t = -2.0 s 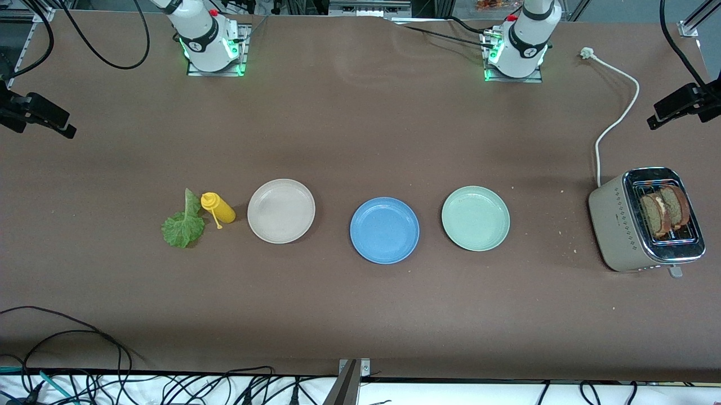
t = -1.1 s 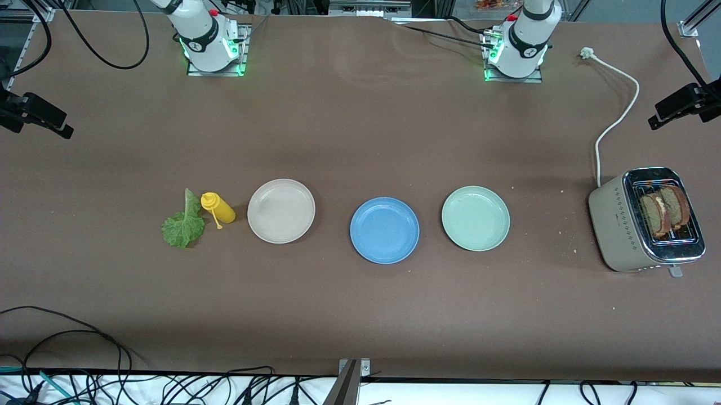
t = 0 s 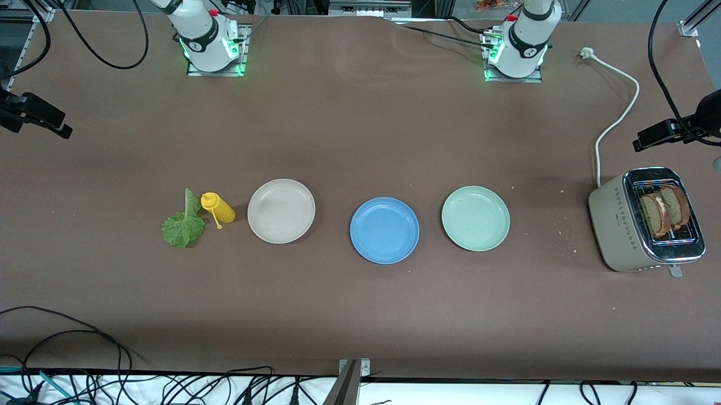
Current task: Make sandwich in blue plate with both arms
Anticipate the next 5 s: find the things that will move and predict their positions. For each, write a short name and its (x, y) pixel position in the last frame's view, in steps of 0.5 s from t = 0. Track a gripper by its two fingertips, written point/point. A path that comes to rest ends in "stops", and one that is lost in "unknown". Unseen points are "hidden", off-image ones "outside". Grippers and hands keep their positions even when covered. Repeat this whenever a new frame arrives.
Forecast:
robot's left gripper: (636, 146)/(681, 139) (636, 146)/(681, 139) (636, 146)/(681, 139) (636, 146)/(681, 139) (636, 146)/(681, 139) (636, 146)/(681, 139) (636, 146)/(681, 139) (636, 146)/(681, 139) (636, 146)/(681, 139) (639, 148)/(685, 140) (644, 171)/(686, 160)

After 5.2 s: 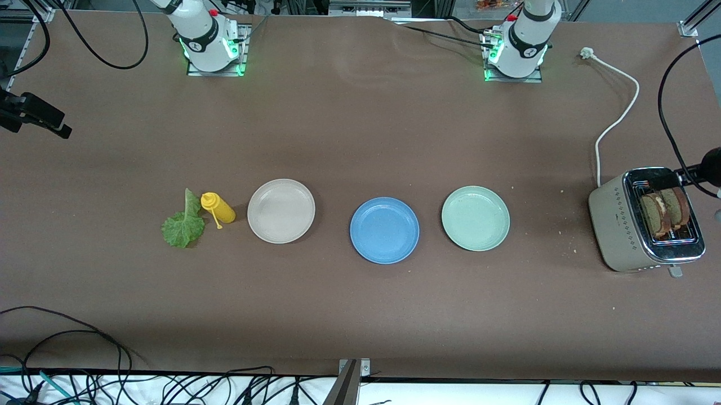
brown bread slice: (652, 215) (652, 215) (652, 215) (652, 215) (652, 214) (665, 204) (693, 183) (688, 172) (619, 191) (520, 224) (456, 229)
robot's left gripper: (651, 184)/(693, 173) (645, 208)/(685, 199) (641, 216)/(678, 209) (642, 216)/(668, 210) (654, 214)/(658, 213) (668, 196)/(672, 195) (712, 163)/(716, 163) (704, 154)/(708, 154) (638, 172)/(642, 172) (527, 213)/(530, 213) (454, 229)/(456, 229)

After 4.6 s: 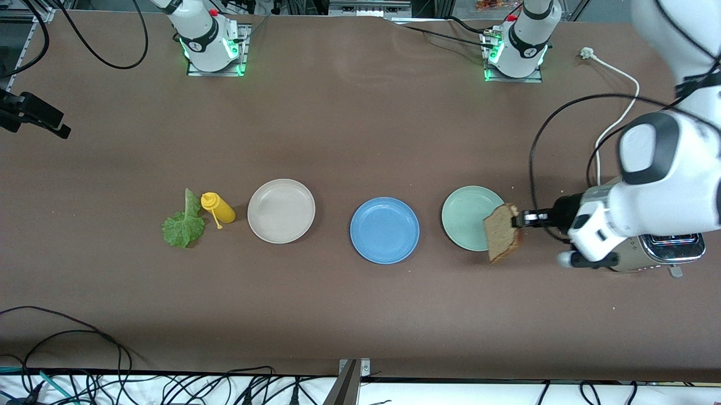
brown bread slice: (502, 233) (445, 228) (391, 223) (378, 225) (374, 226) (375, 227) (380, 228) (386, 230) stops
robot's left gripper: (513, 221)/(515, 221) (443, 228)/(446, 228) (401, 217)/(403, 216) (388, 221)/(390, 220) (381, 221)/(383, 221) (384, 223)/(385, 222) (385, 224)/(387, 223) (391, 232)/(405, 231) (405, 241)/(425, 238) (425, 242)/(450, 245) (521, 243)/(554, 248)
robot's right gripper: (19, 128)/(65, 134) (19, 128)/(65, 134) (18, 128)/(65, 134) (18, 128)/(65, 134) (18, 128)/(65, 134) (18, 128)/(65, 134) (18, 128)/(65, 134) (18, 128)/(65, 134) (18, 128)/(65, 134) (18, 128)/(65, 134) (43, 131)/(89, 135)

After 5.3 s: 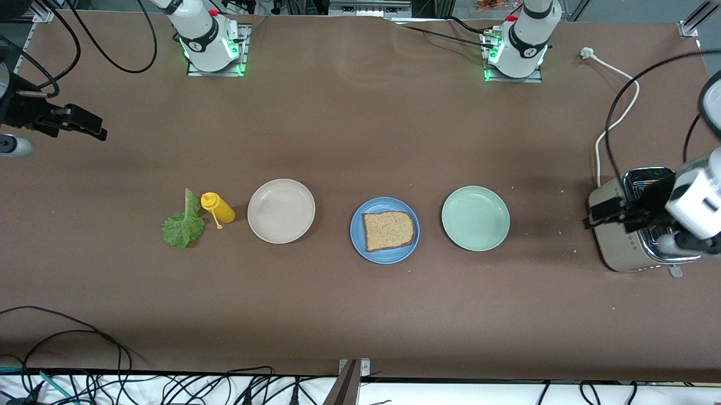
green lettuce leaf: (184, 223) (184, 223) (184, 223) (184, 223) (183, 223) (181, 223) (181, 224) (192, 214) (203, 205) (227, 197) (294, 198)
robot's left gripper: (586, 222)/(624, 226) (629, 146)/(678, 149) (639, 127)/(691, 126) (638, 127)/(690, 126) (642, 128)/(694, 125) (640, 128)/(691, 126) (640, 128)/(691, 126) stops
robot's right gripper: (59, 133)/(103, 136) (90, 149)/(129, 152) (130, 181)/(163, 184) (162, 191)/(190, 193) (172, 200)/(189, 202) (179, 200)/(188, 201) (179, 206)/(180, 206) (159, 200)/(160, 200) (153, 186)/(154, 186) (234, 163)/(235, 163) (327, 174)/(327, 175)

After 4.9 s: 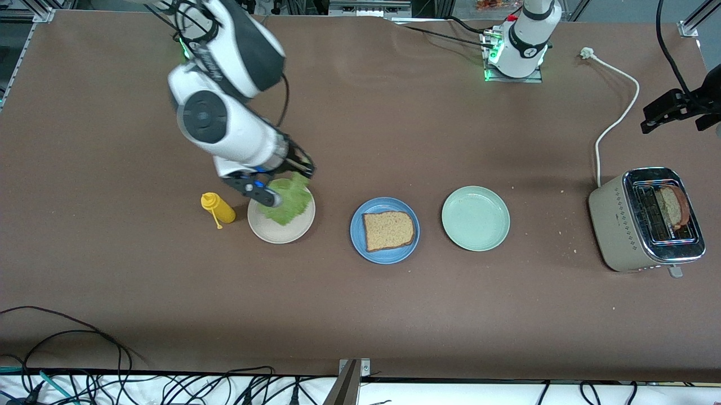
green lettuce leaf: (286, 196) (319, 207) (352, 218) (381, 227) stops
robot's right gripper: (301, 169)/(302, 169) (376, 186)/(377, 187) (395, 211)/(396, 212) (400, 213)/(401, 215) (398, 198)/(412, 213) (367, 189)/(390, 208) (307, 202)/(340, 210) (237, 202)/(274, 199) (172, 184)/(209, 173) (143, 177)/(173, 161) (169, 192)/(188, 169)

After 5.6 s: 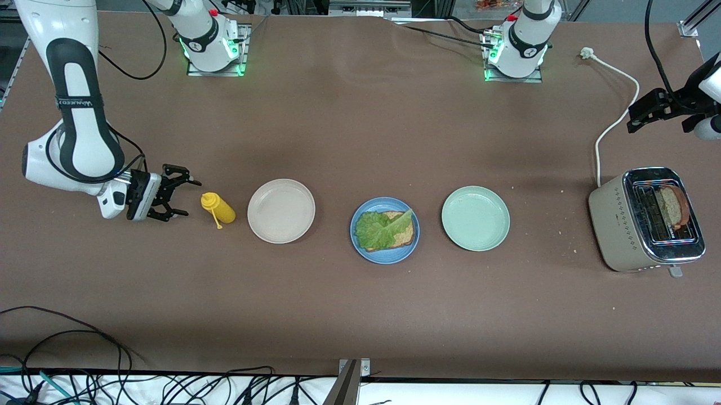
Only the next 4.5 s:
yellow mustard bottle: (219, 208) (219, 208) (219, 208) (218, 207) (217, 205) (221, 212) (256, 219) (301, 224) (306, 224) (311, 225)
robot's right gripper: (187, 212)/(199, 184) (208, 214)/(215, 185) (213, 220)/(218, 190) (221, 219)/(225, 189) (225, 211)/(227, 197) (220, 218)/(222, 207) (265, 225)/(271, 214) (302, 236)/(307, 225) (321, 236)/(322, 227) (319, 235)/(319, 228)

